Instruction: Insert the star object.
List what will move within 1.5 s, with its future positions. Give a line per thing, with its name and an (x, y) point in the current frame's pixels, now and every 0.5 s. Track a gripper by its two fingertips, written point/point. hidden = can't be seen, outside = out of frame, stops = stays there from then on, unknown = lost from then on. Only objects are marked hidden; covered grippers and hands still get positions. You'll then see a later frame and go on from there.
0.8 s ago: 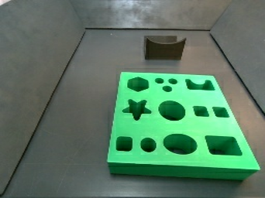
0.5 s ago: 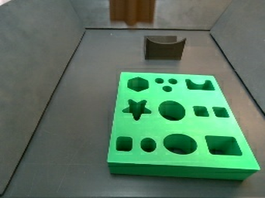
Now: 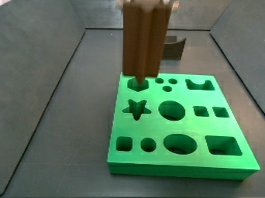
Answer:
brown star-shaped peg: (144, 41) (151, 67) (145, 84) (134, 90)
robot gripper: (126, 15)/(167, 16) (136, 47)/(170, 49) (132, 66)/(163, 68) (121, 77)/(150, 78)

